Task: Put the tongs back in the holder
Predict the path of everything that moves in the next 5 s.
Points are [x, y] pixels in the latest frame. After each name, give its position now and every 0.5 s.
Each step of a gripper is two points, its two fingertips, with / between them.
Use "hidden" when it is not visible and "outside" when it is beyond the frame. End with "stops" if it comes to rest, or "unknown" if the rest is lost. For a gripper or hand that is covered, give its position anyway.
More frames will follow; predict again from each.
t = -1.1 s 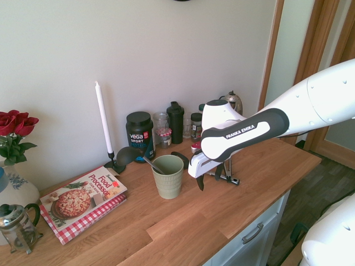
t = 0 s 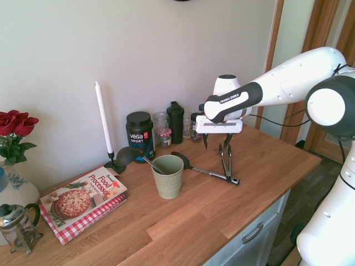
metal tongs with black tips: [226, 162] [226, 162] [226, 162] [224, 162] [223, 159] [216, 147] [195, 125] [177, 109] [168, 118] [164, 124] [165, 135]
robot gripper: [206, 149]/[224, 149] [211, 156]/[228, 155] [211, 156]/[225, 156] [215, 157]/[221, 157] [217, 154]/[220, 154] [210, 142]/[213, 142] [189, 121]/[193, 119] [171, 105]/[176, 103] [162, 114]/[168, 112] [159, 120]/[164, 119] [161, 131]/[167, 129]

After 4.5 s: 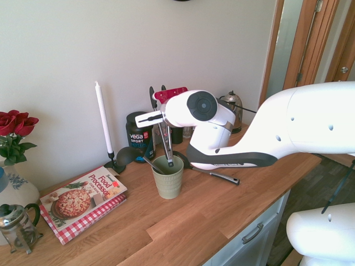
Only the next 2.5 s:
metal tongs with black tips: [164, 124] [165, 134] [167, 145] [165, 150] [161, 150] [157, 151]
robot gripper: [159, 120]/[164, 118] [160, 131]/[167, 129] [162, 141]/[169, 139] [168, 145]/[177, 141] [175, 143]/[188, 138] [182, 141]/[198, 134]

